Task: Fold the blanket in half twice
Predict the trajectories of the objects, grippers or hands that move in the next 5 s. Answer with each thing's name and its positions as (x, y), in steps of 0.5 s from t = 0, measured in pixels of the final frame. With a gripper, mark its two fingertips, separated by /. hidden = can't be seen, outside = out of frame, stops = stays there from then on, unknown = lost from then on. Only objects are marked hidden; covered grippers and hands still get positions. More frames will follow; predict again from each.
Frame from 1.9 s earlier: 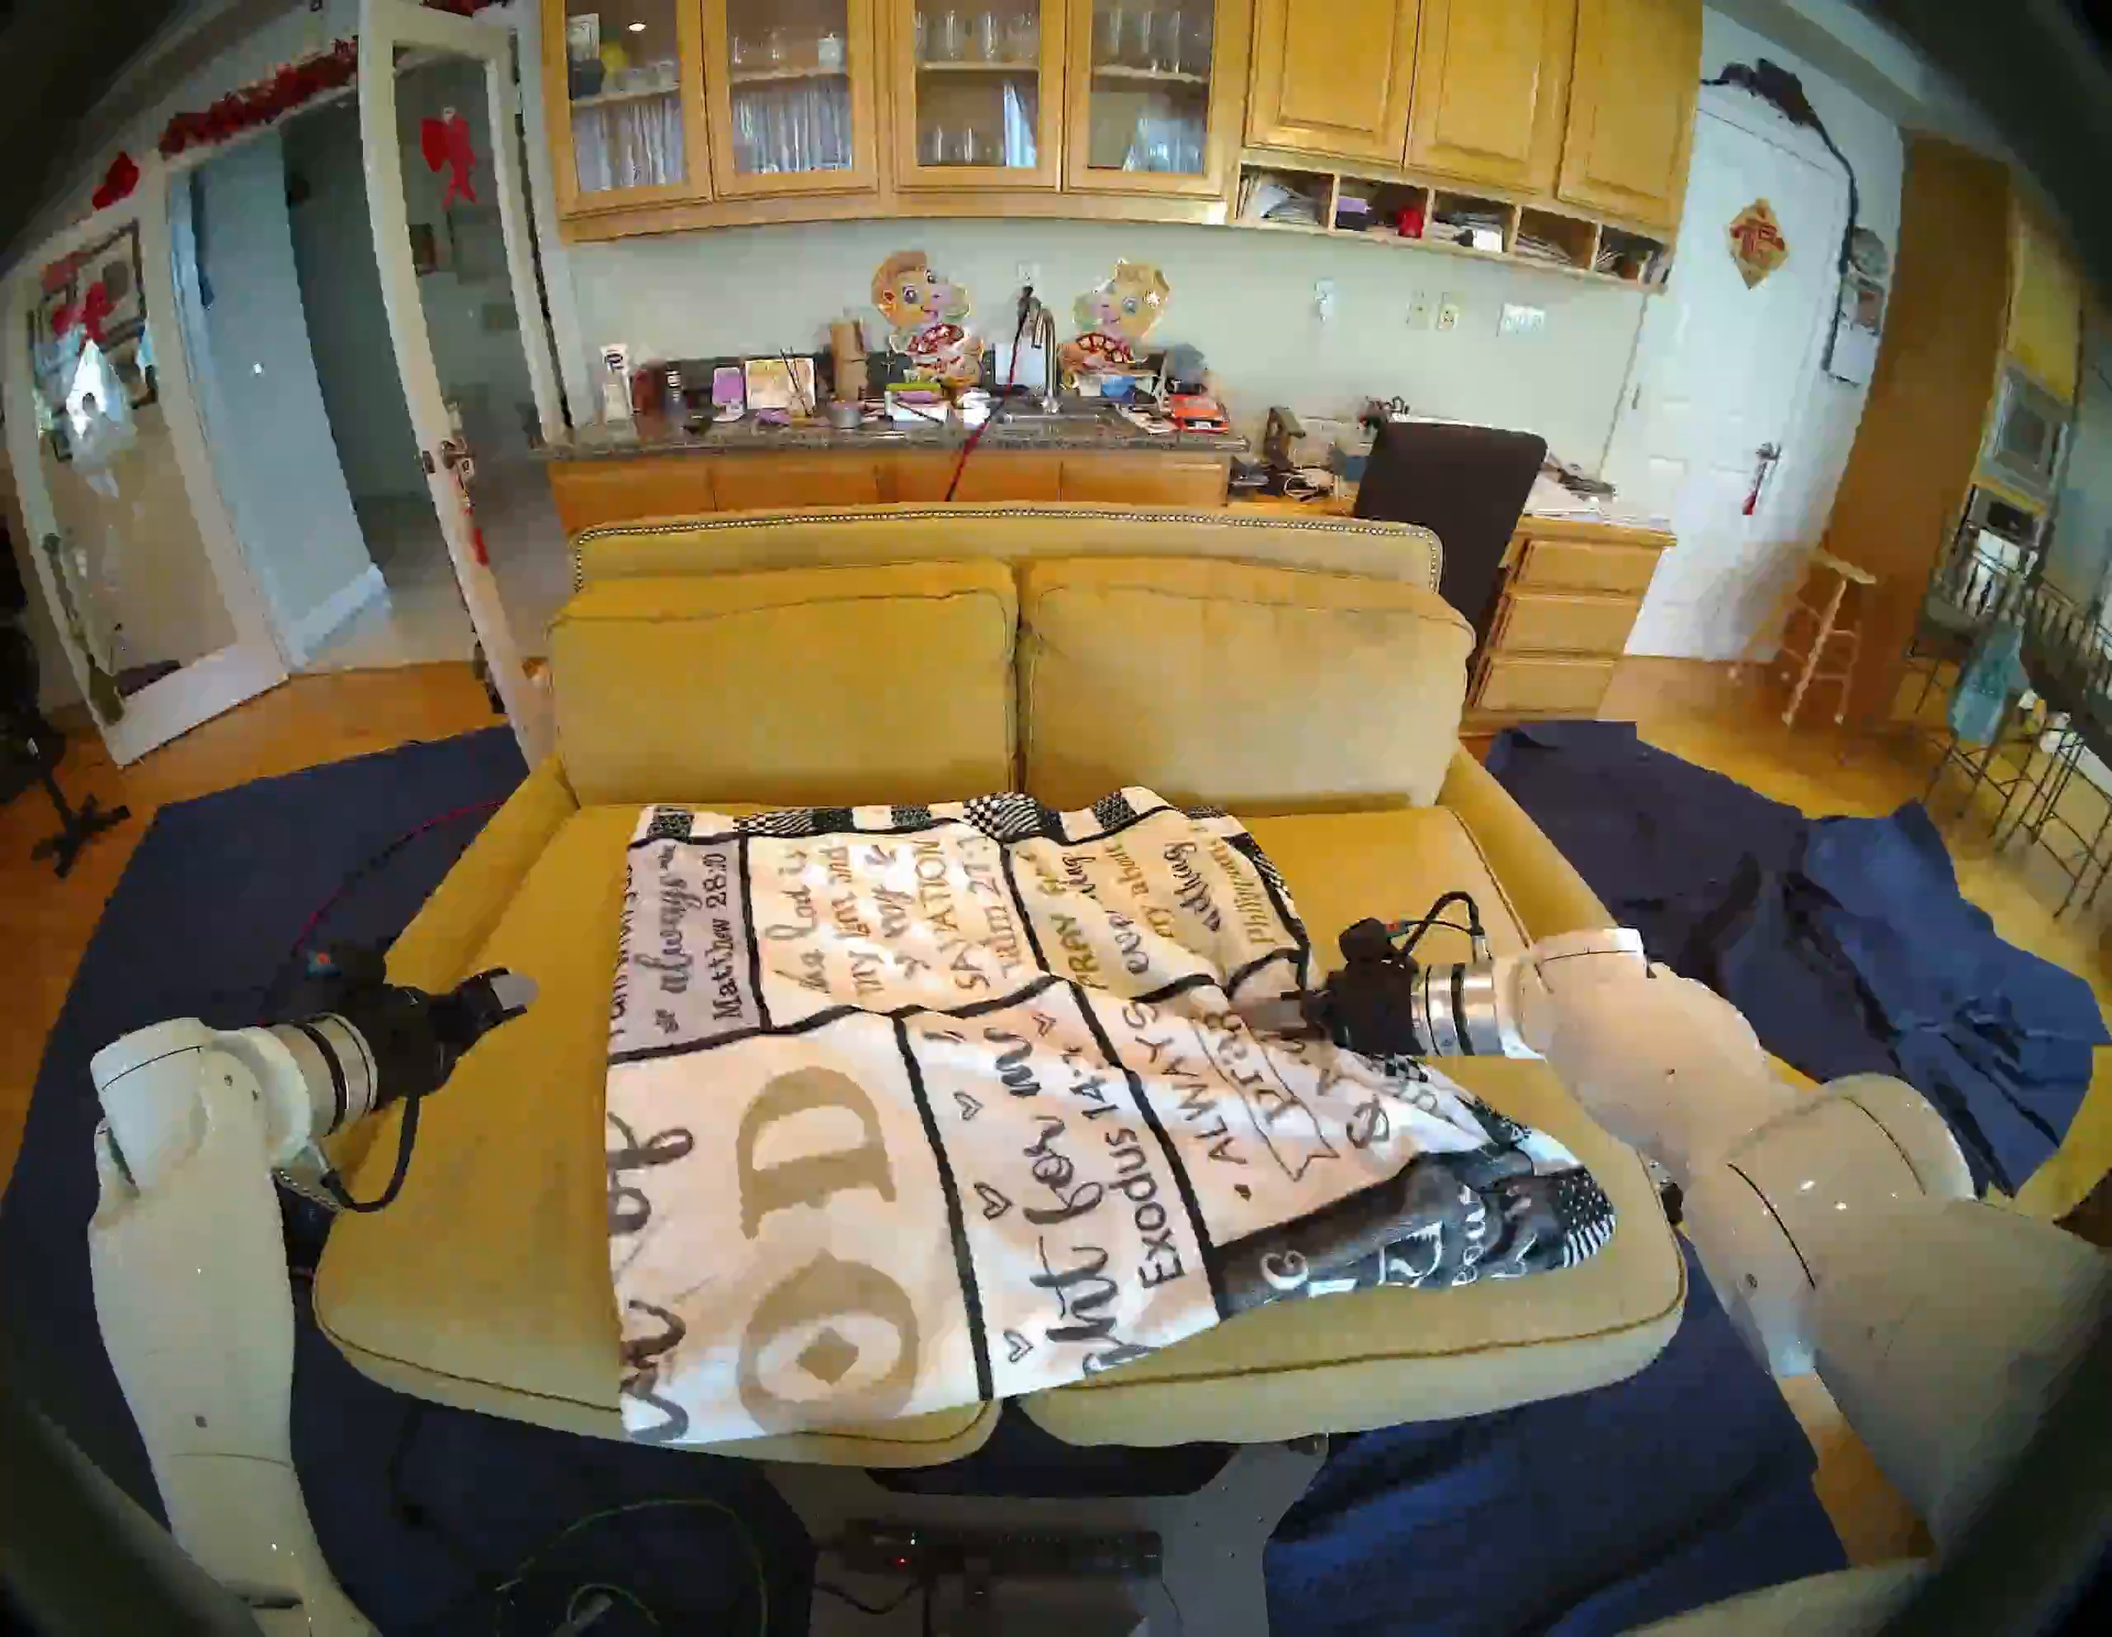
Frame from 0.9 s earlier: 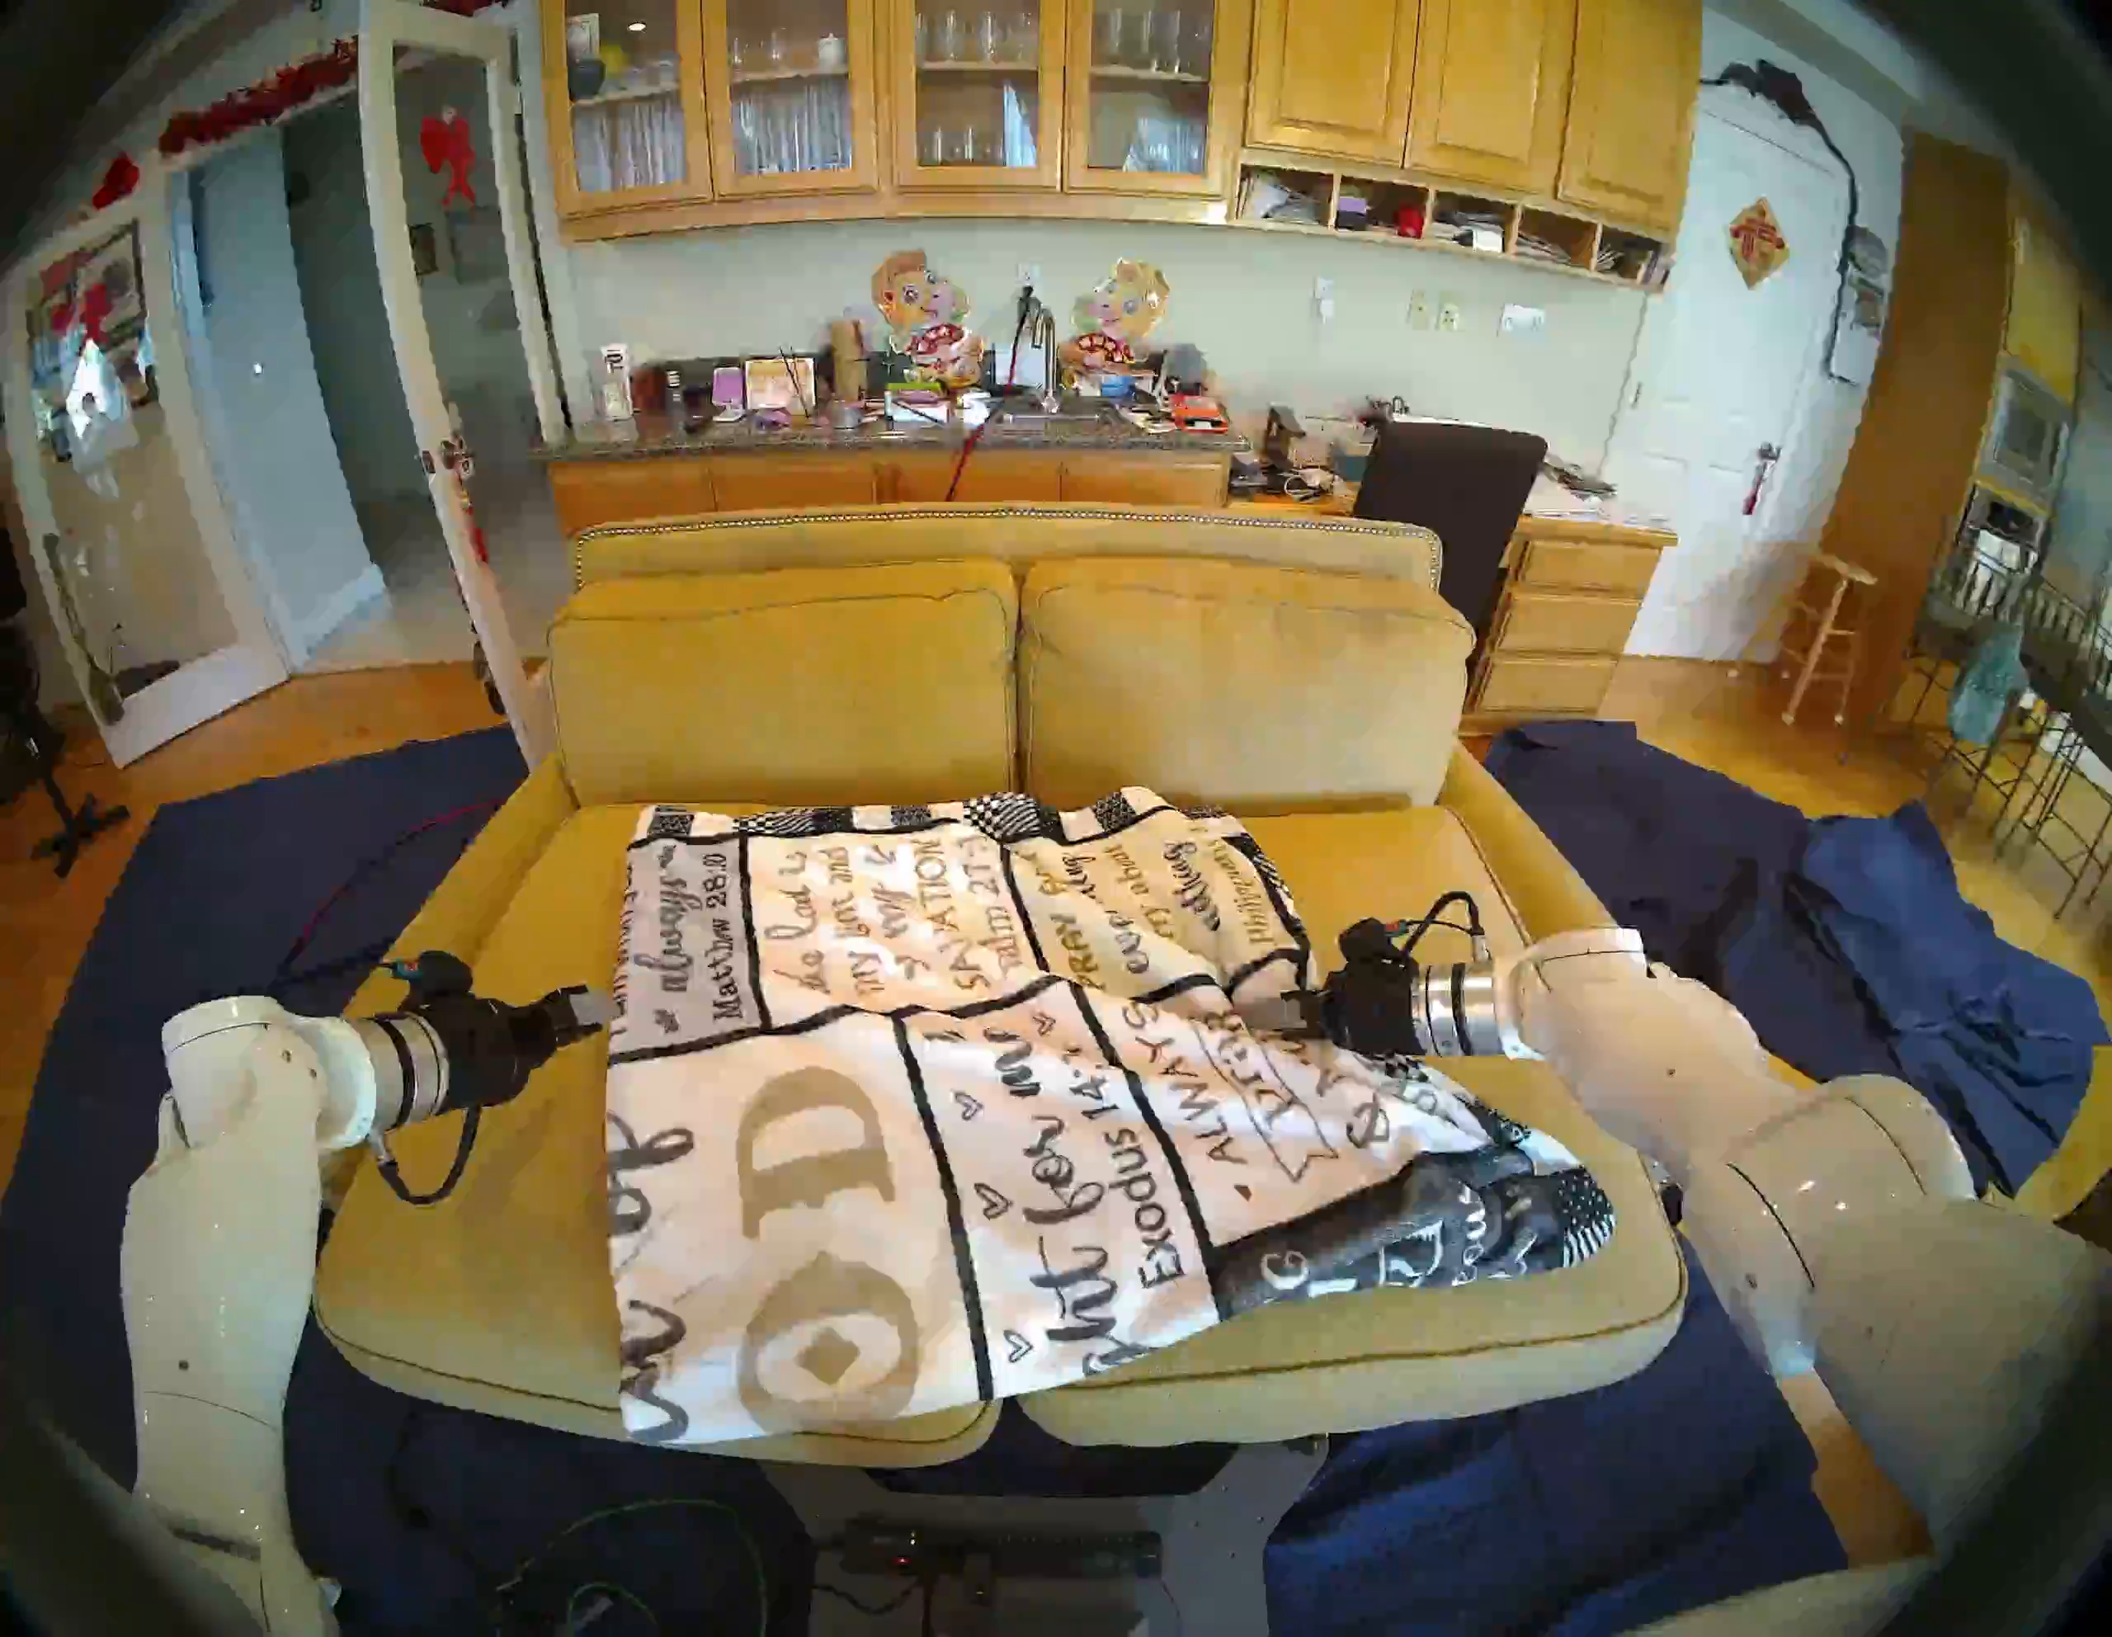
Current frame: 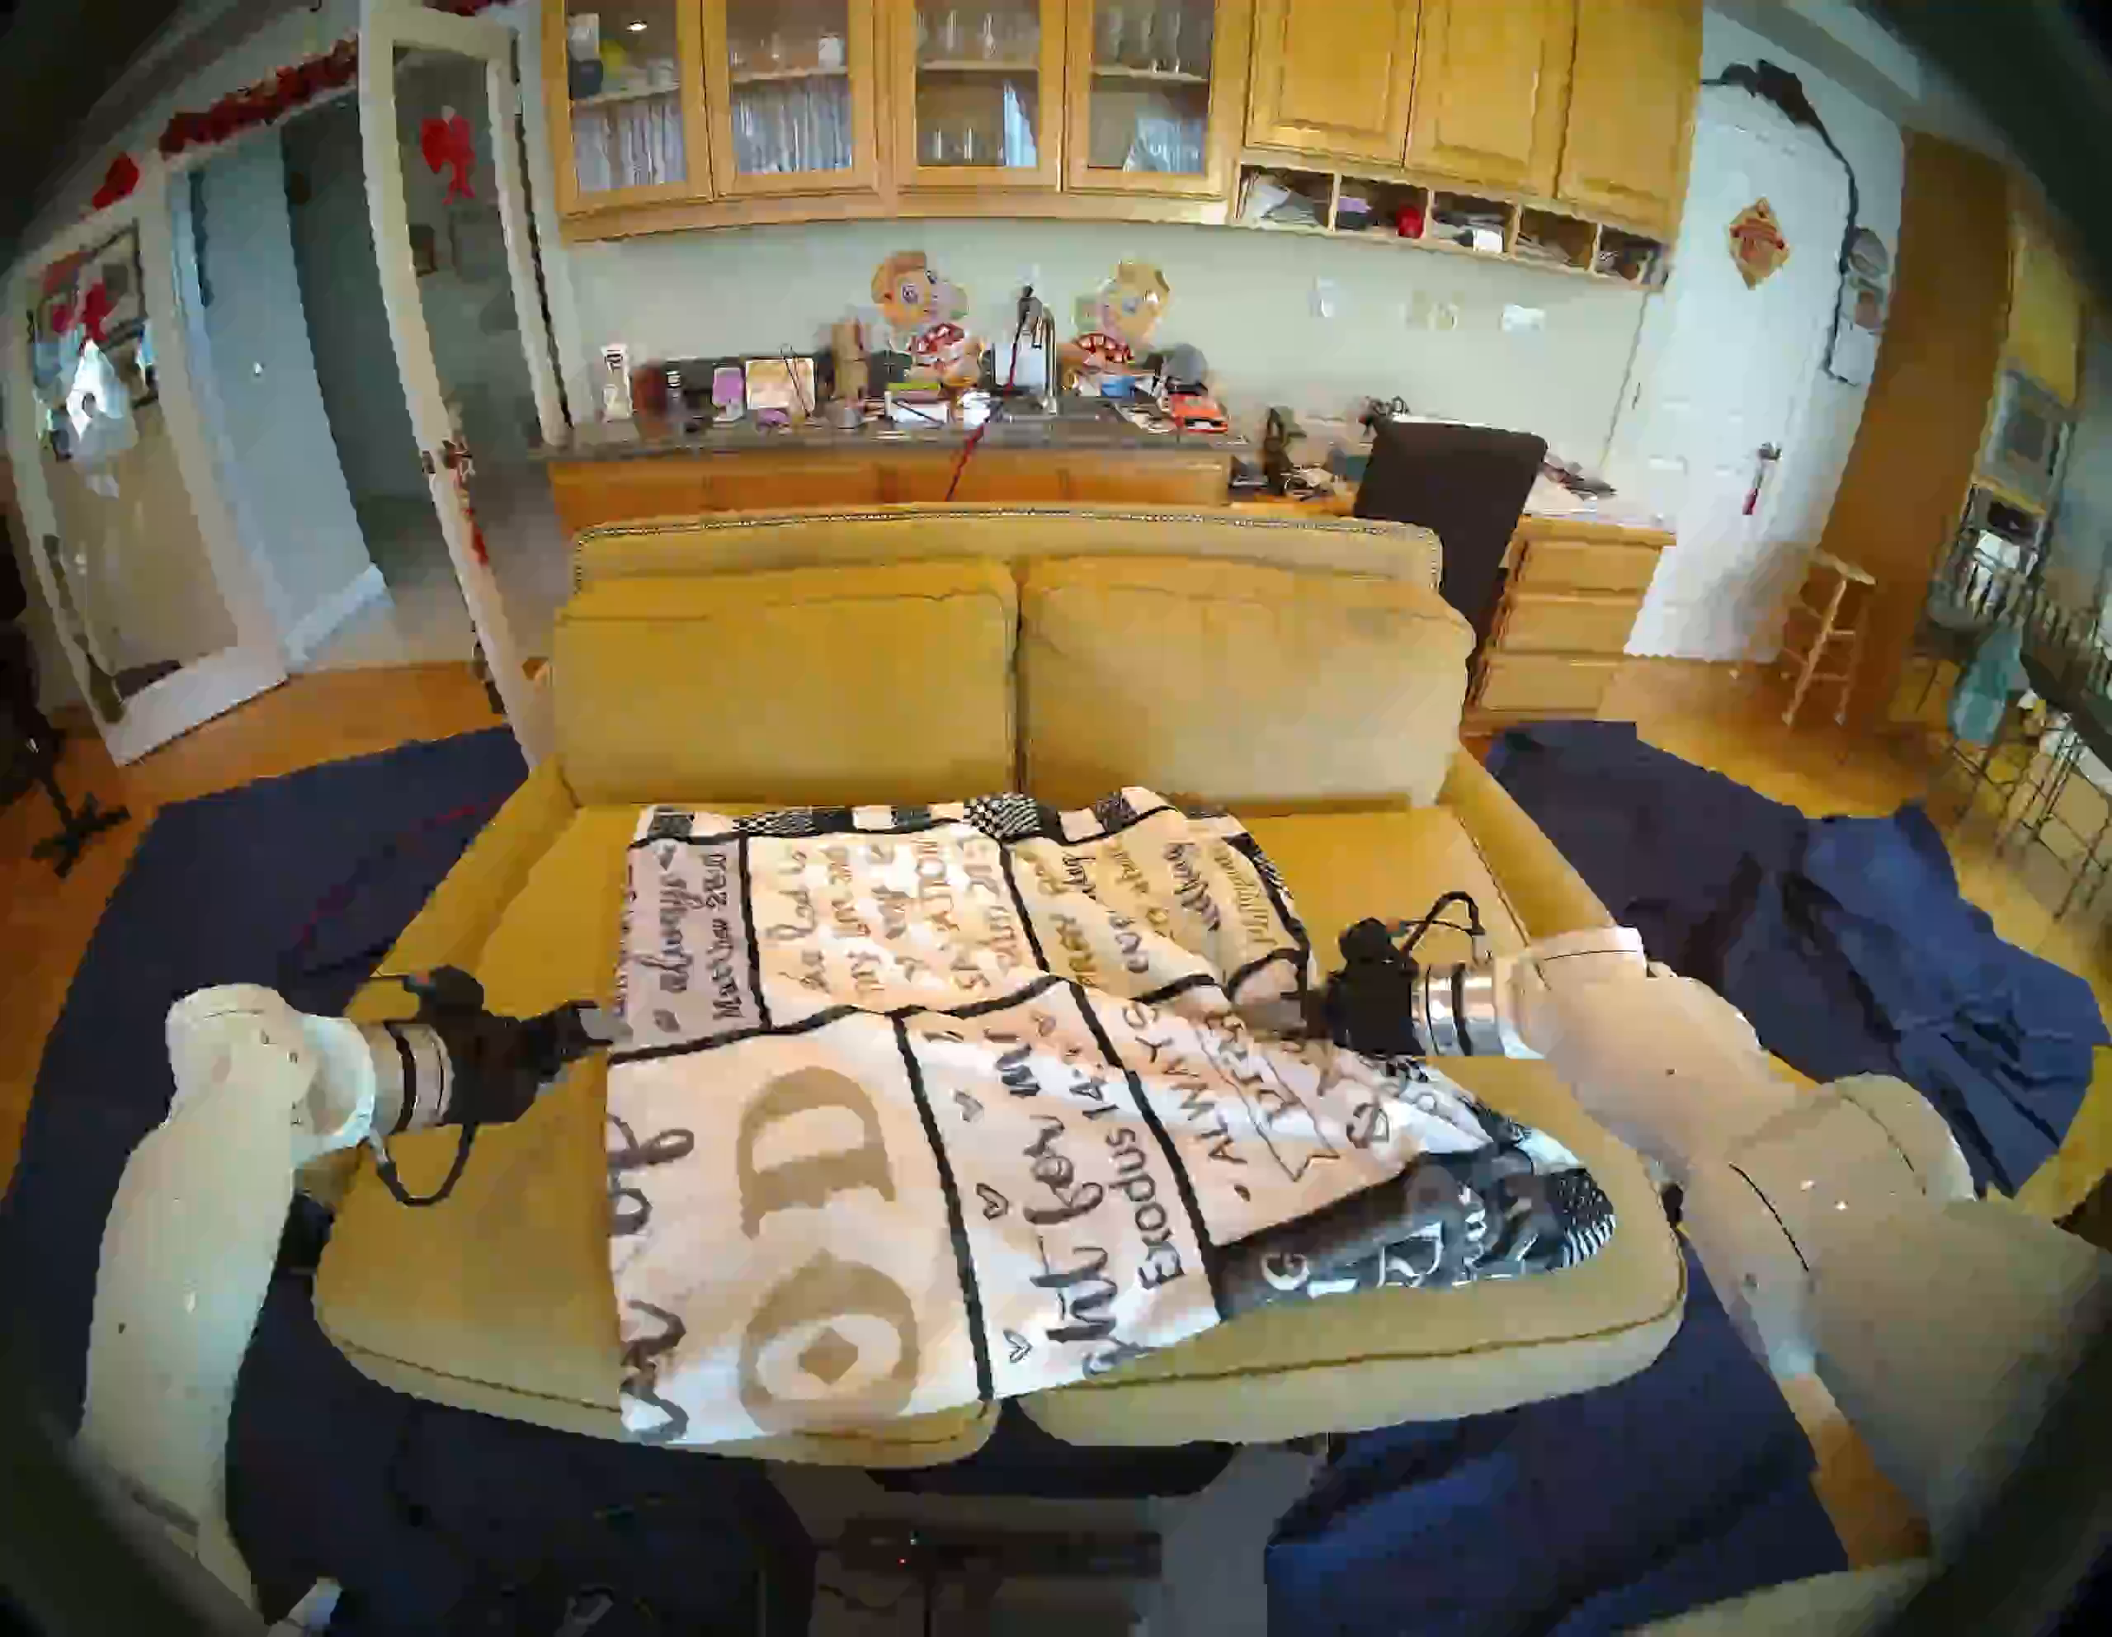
robot's left gripper: (536, 1081)/(598, 1038) (545, 1109)/(604, 1059) (561, 1098)/(617, 1047) (586, 1064)/(646, 1020) (569, 1083)/(639, 1048) (559, 1091)/(630, 1056) (559, 1098)/(626, 1061) (578, 1085)/(634, 1042) (593, 1088)/(652, 1051) (628, 1066)/(682, 1028) (644, 1076)/(698, 1042)

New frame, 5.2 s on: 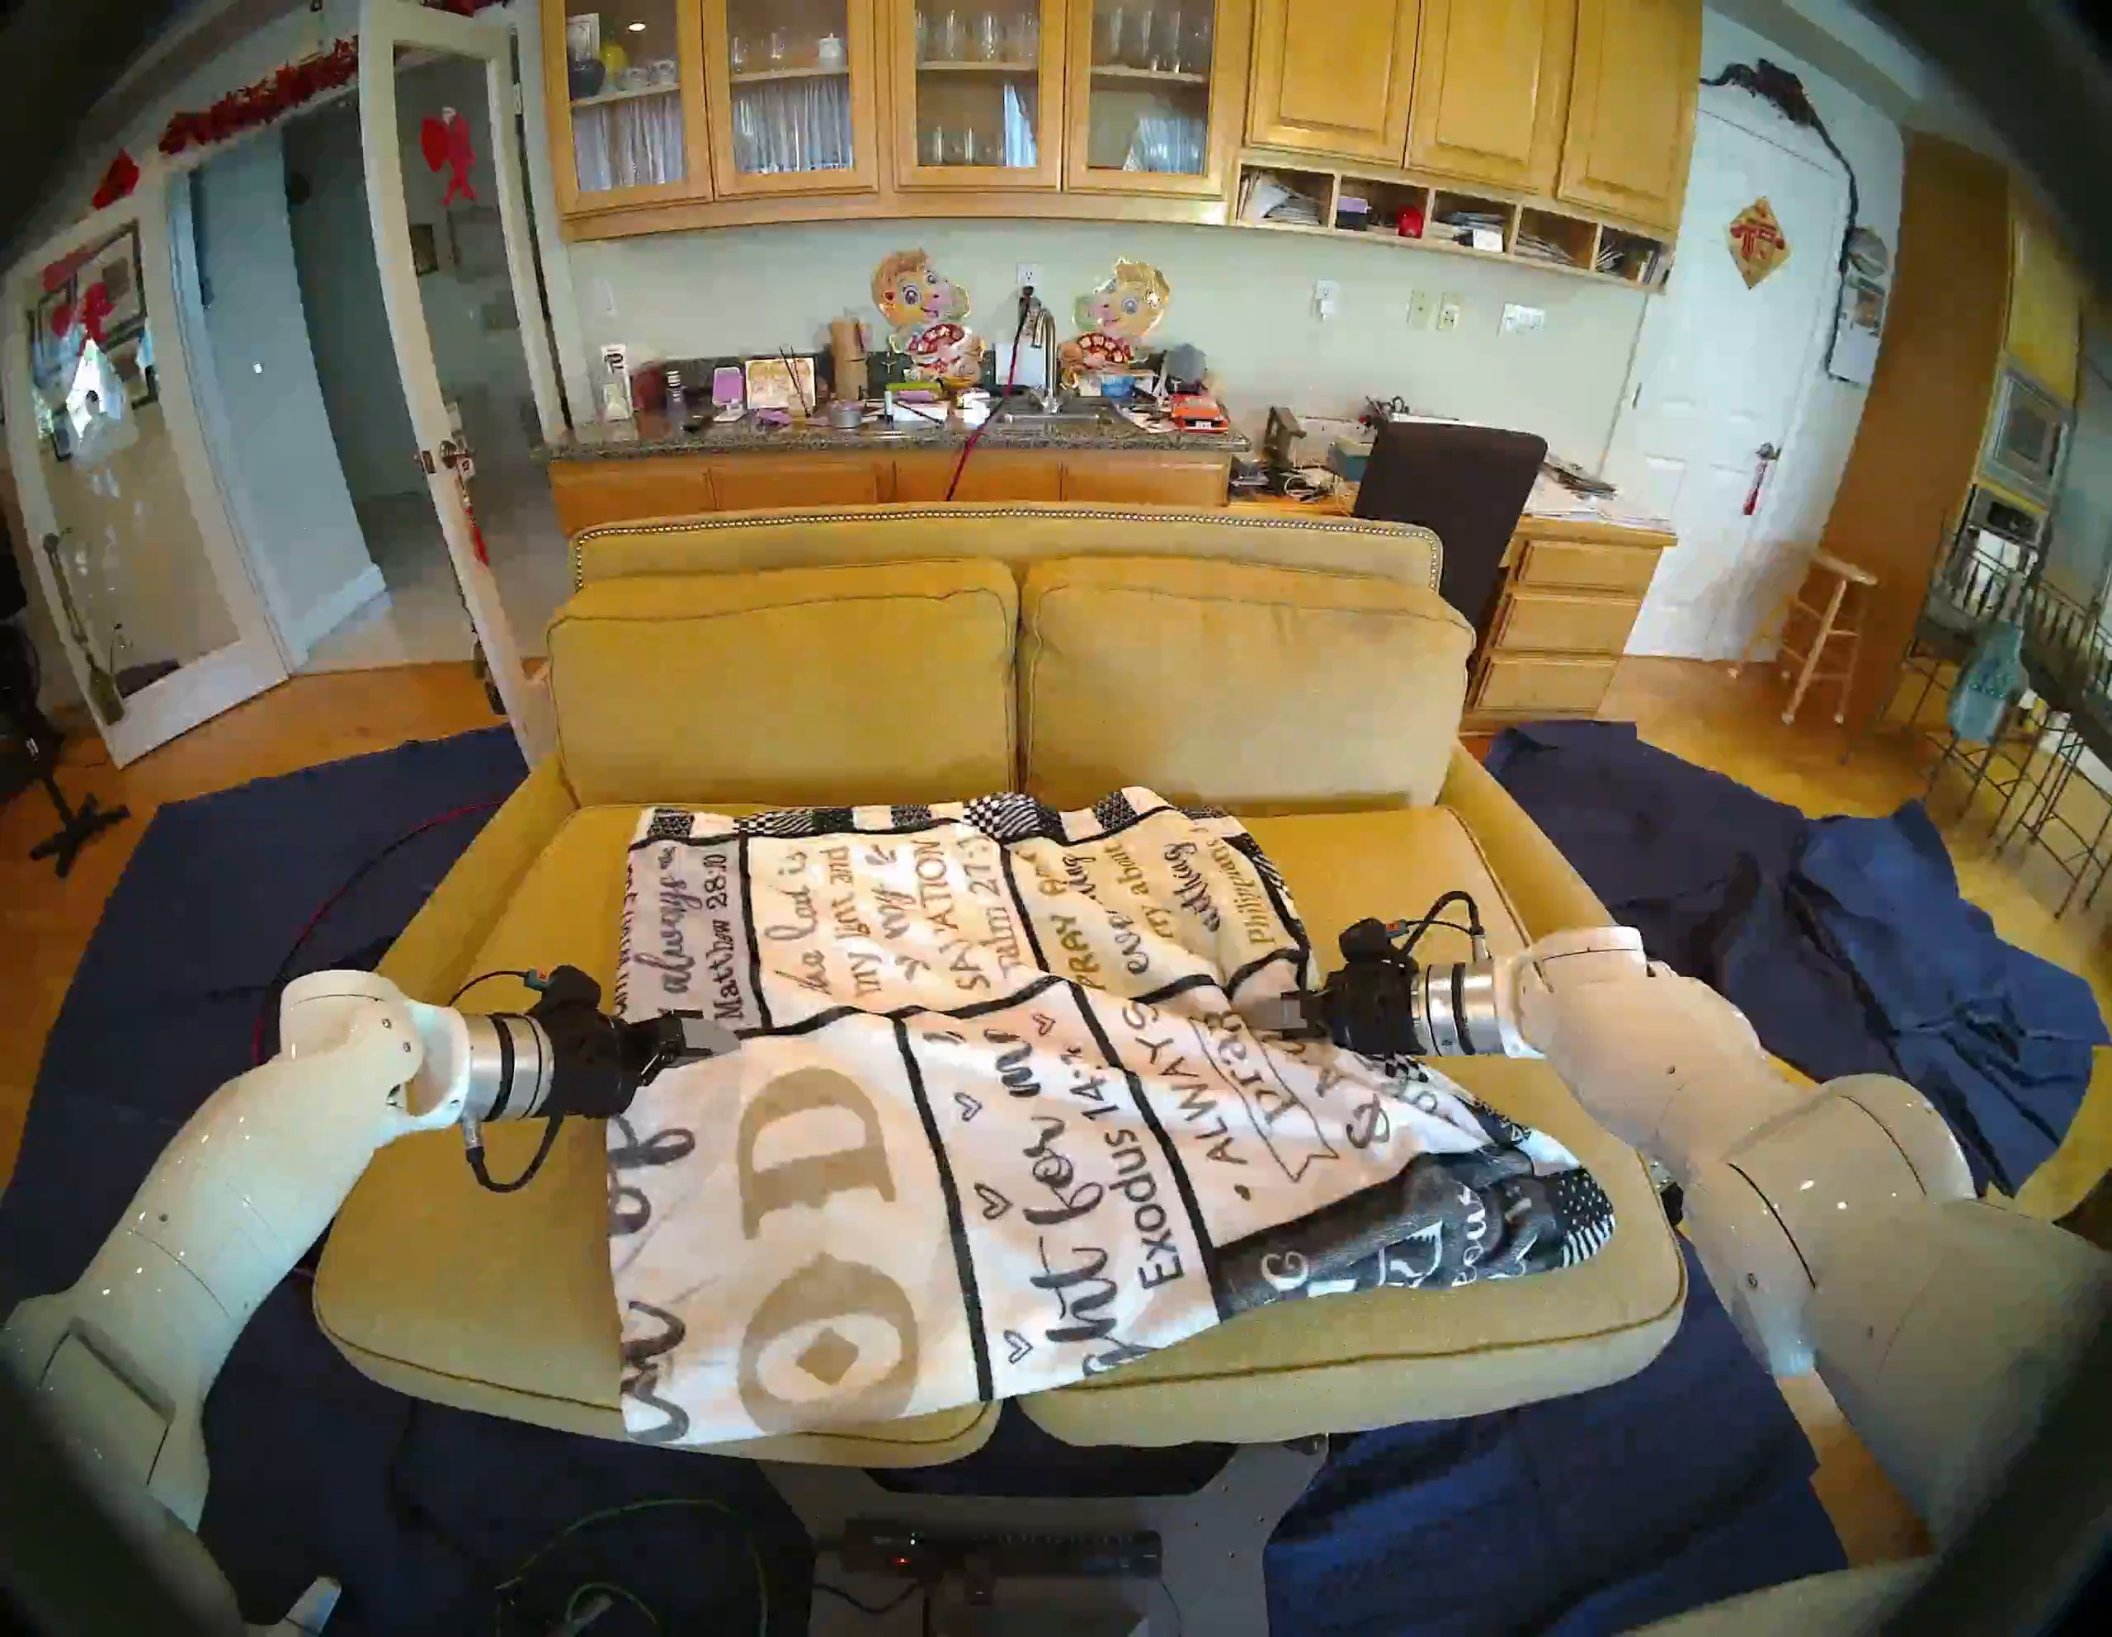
white blanket with lettering: (1007, 1102) (1007, 1102) (1007, 1102) (1007, 1102) (1008, 1100) (1009, 1098) (1010, 1089) (1014, 1056) (1015, 1009) (995, 898) (987, 824)
robot's left gripper: (648, 1076)/(704, 1043) (652, 1047)/(711, 1017) (642, 1029)/(702, 1001) (654, 1040)/(697, 1019) (676, 1037)/(683, 1034) (671, 1033)/(678, 1030) (649, 995)/(655, 992) (627, 929)/(632, 927) (608, 811)/(614, 809) (596, 663)/(602, 661) (538, 585)/(544, 583)
robot's right gripper: (1279, 1024)/(1273, 1023) (1279, 1024)/(1272, 1023) (1279, 1024)/(1273, 1023) (1279, 1024)/(1273, 1023) (1279, 1024)/(1273, 1023) (1286, 1015)/(1281, 1014) (1311, 967)/(1306, 967) (1344, 912)/(1339, 914) (1364, 819)/(1360, 823) (1385, 715)/(1382, 720) (1448, 622)/(1445, 630)

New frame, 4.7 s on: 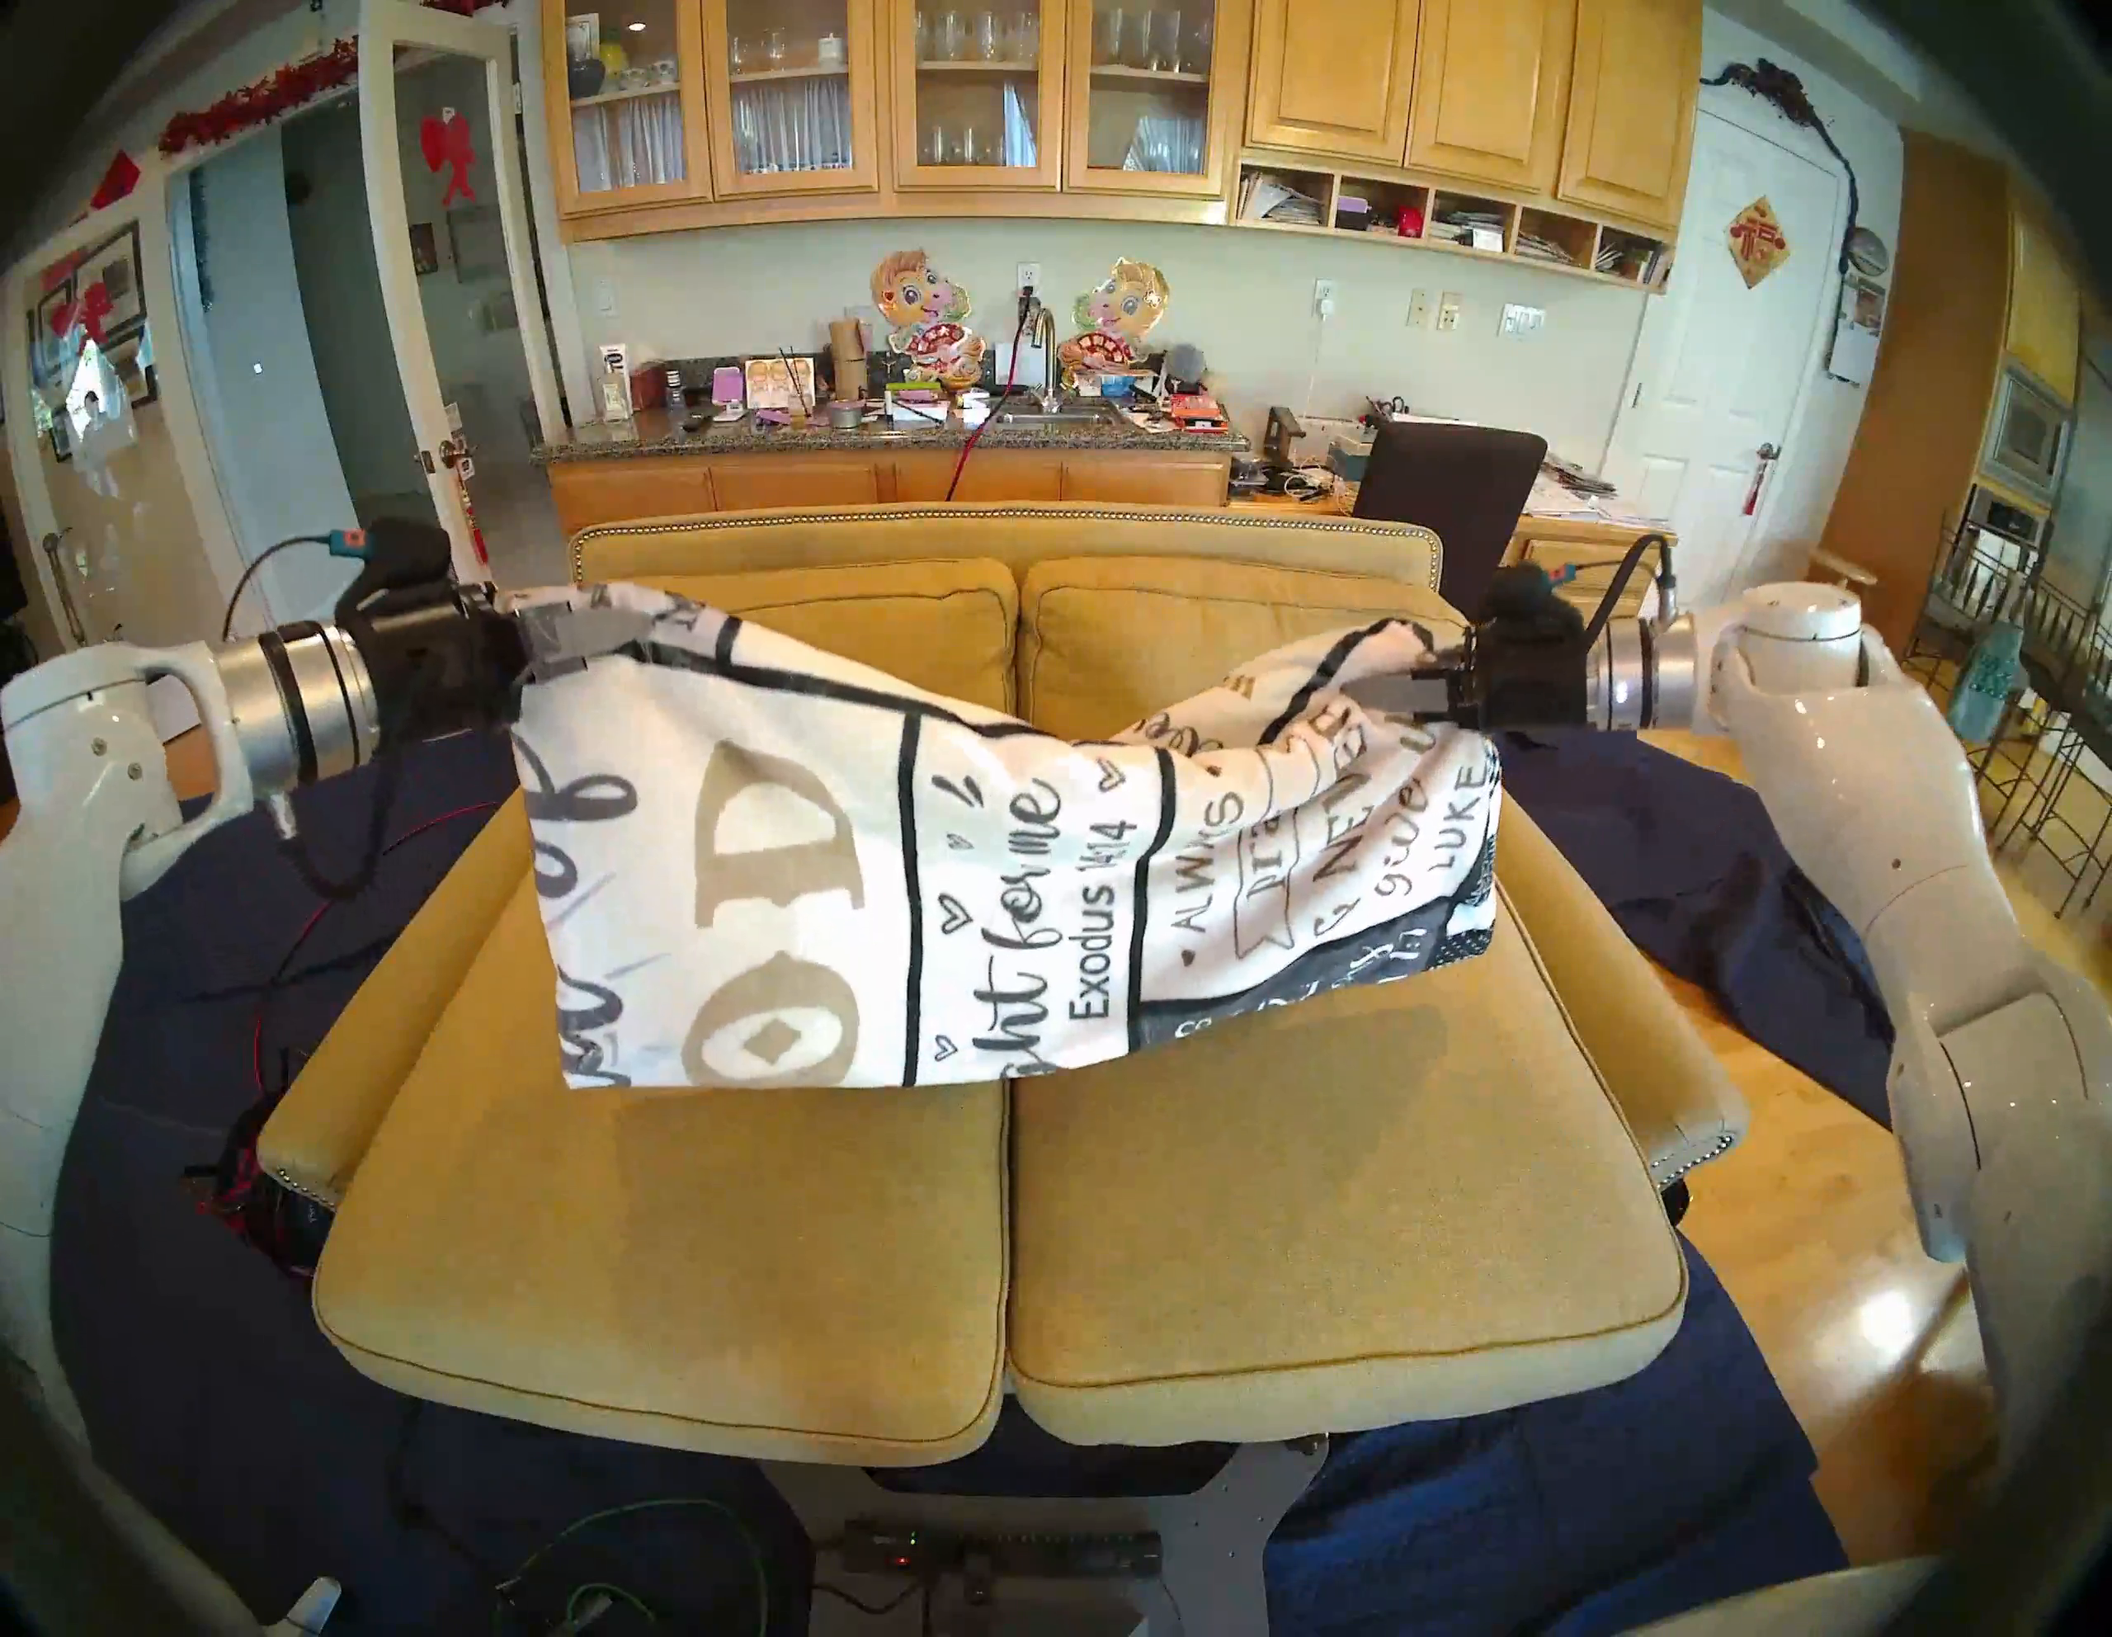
white blanket with lettering: (983, 852) (990, 805) (990, 802) (971, 835) (954, 873) (940, 930) (940, 1000) (940, 1066) (970, 1112) (1005, 1130) (1040, 1149)
robot's left gripper: (577, 620)/(583, 618) (508, 582)/(514, 579) (462, 610)/(466, 607) (409, 624)/(413, 620) (356, 641)/(360, 637) (342, 697)/(345, 694) (356, 773)/(359, 769) (352, 853)/(355, 850) (405, 962)/(409, 959) (510, 1054)/(515, 1051) (529, 1030)/(535, 1027)
robot's right gripper: (1408, 673)/(1405, 679) (1481, 601)/(1478, 609) (1524, 572)/(1521, 580) (1500, 627)/(1495, 636) (1490, 642)/(1484, 653) (1480, 745)/(1474, 755) (1488, 830)/(1482, 838) (1483, 869)/(1478, 876) (1494, 883)/(1488, 888) (1494, 891)/(1486, 893) (1453, 904)/(1446, 904)

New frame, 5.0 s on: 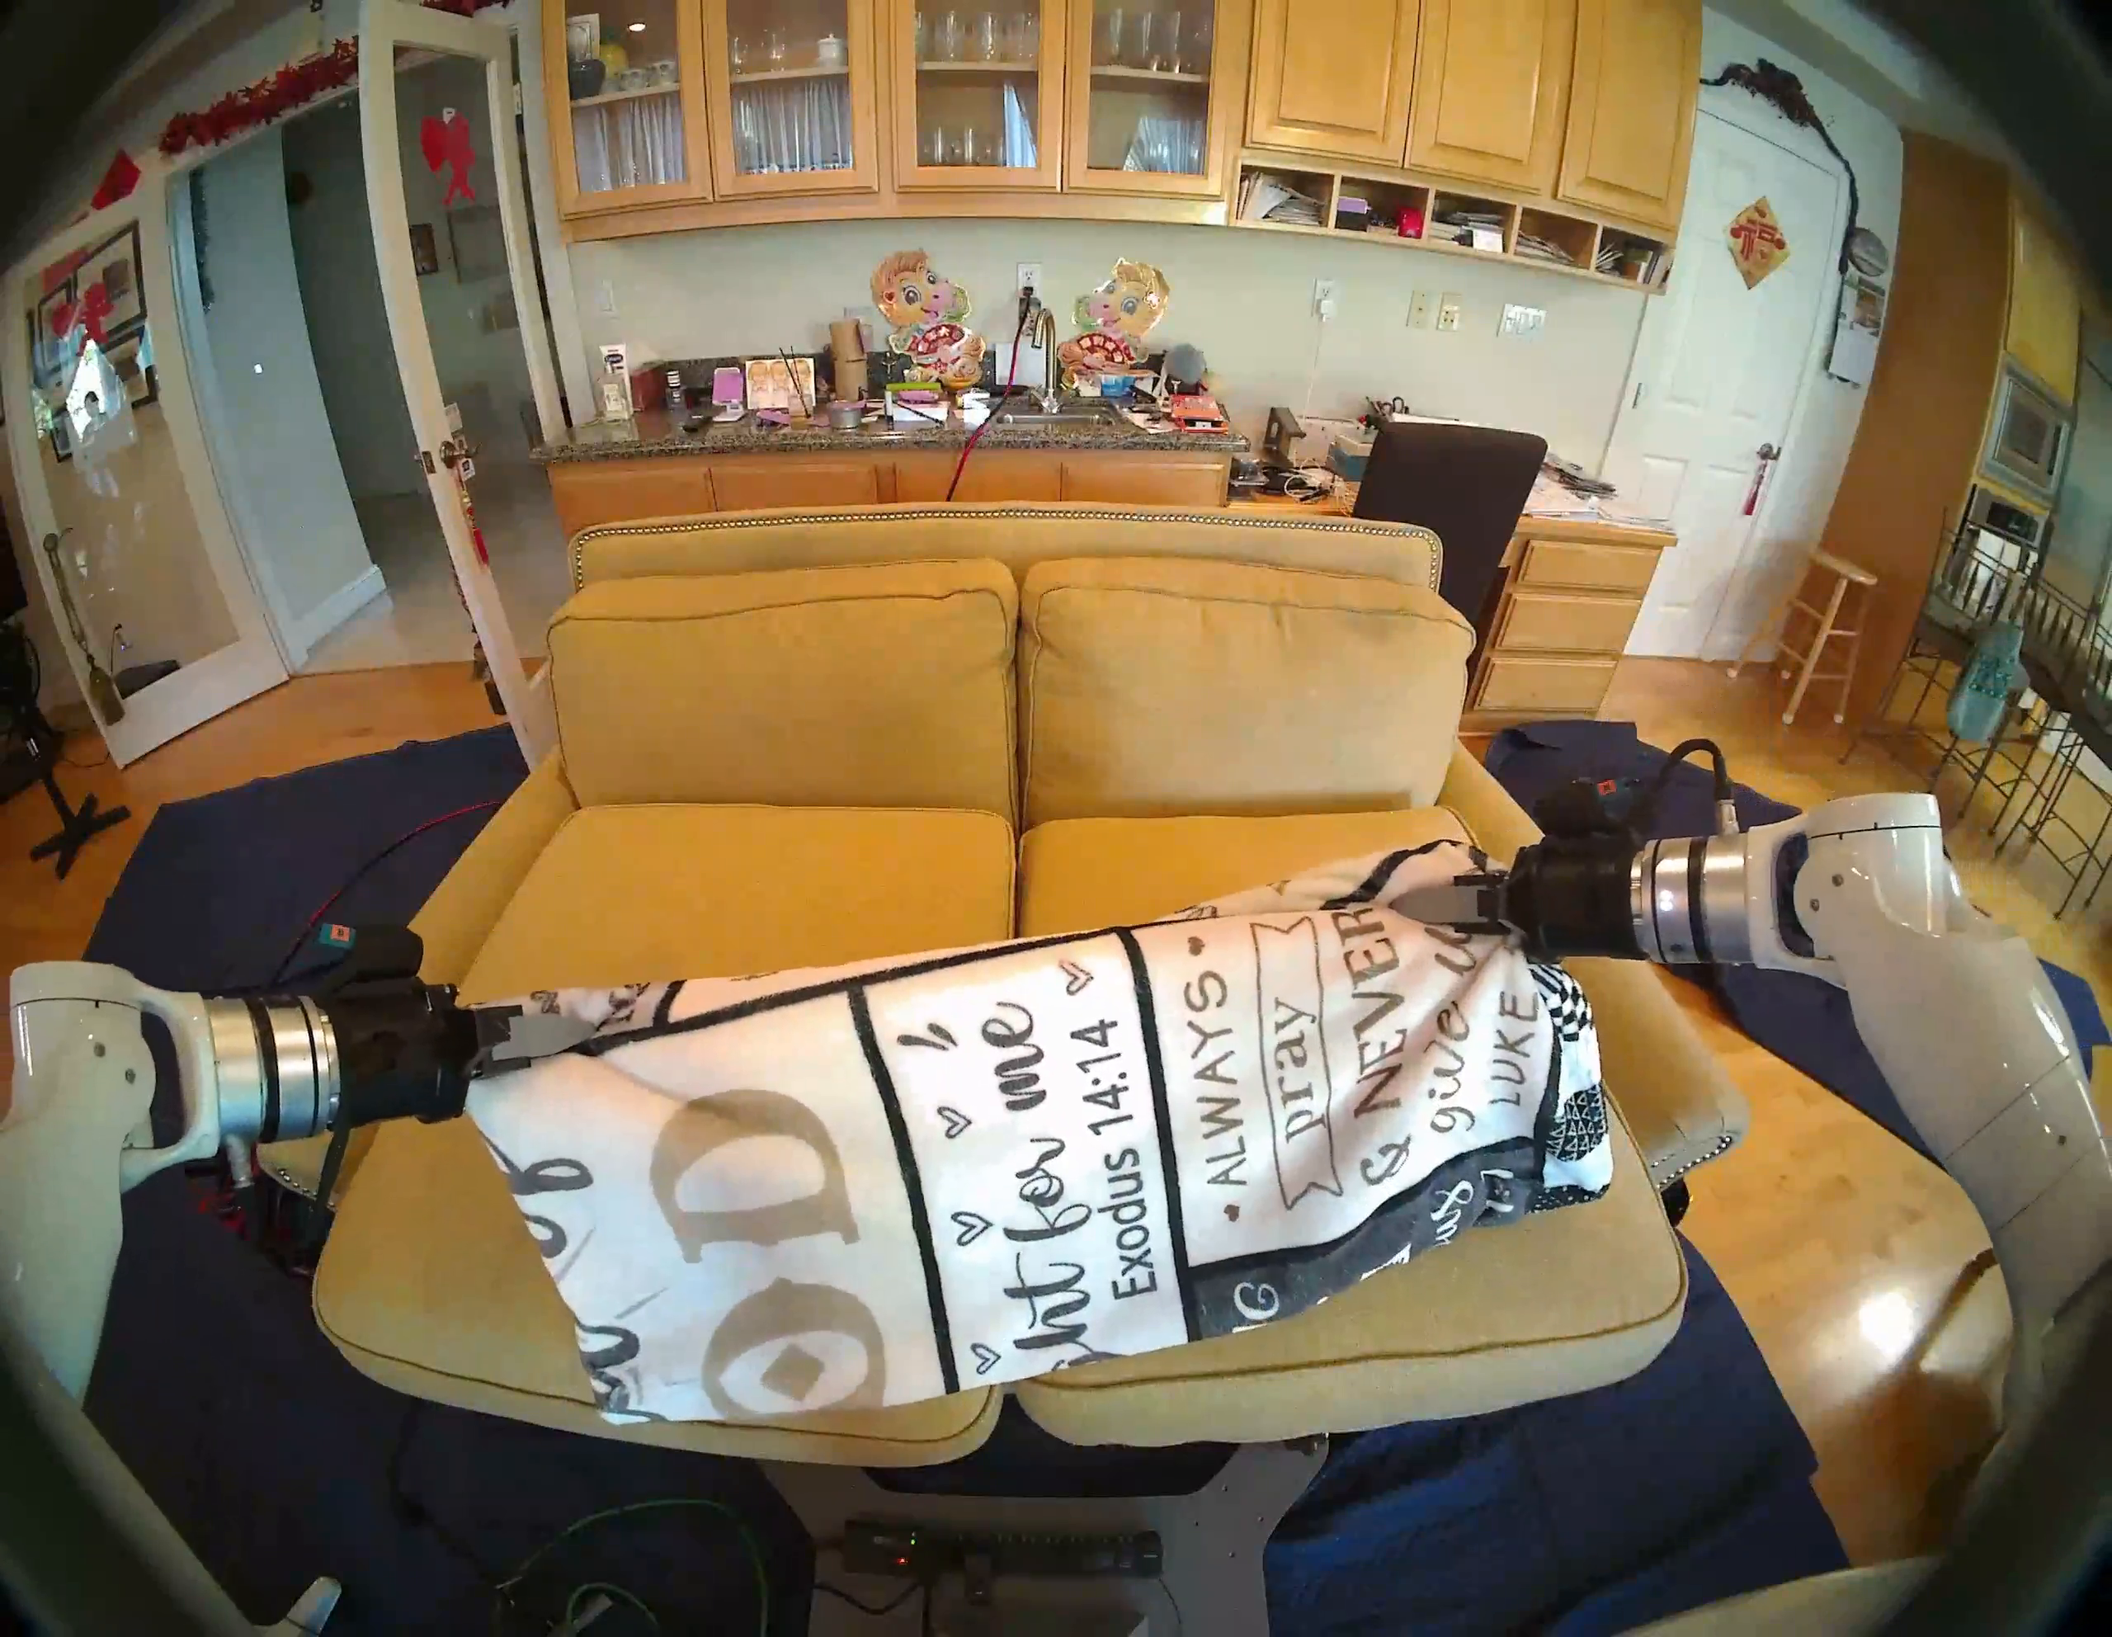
white blanket with lettering: (1040, 1149) (1042, 1136) (1045, 1123) (1047, 1109) (1053, 1102) (1059, 1106) (1056, 1103) (1046, 1096) (1041, 1078) (1036, 1059) (1036, 1056)
robot's left gripper: (529, 1030)/(535, 1027) (550, 974)/(556, 972) (587, 995)/(594, 993) (600, 940)/(606, 938) (638, 922)/(645, 920) (656, 932)/(663, 930) (663, 930)/(670, 928) (673, 923)/(680, 920) (684, 904)/(691, 901) (696, 863)/(703, 860) (701, 872)/(709, 869)
robot's right gripper: (1453, 904)/(1446, 904) (1448, 878)/(1440, 876) (1431, 877)/(1423, 875) (1410, 873)/(1402, 870) (1393, 868)/(1384, 865) (1368, 861)/(1359, 857) (1342, 861)/(1333, 856) (1327, 845)/(1318, 840) (1322, 837)/(1312, 831) (1319, 859)/(1310, 854) (1316, 874)/(1306, 868)

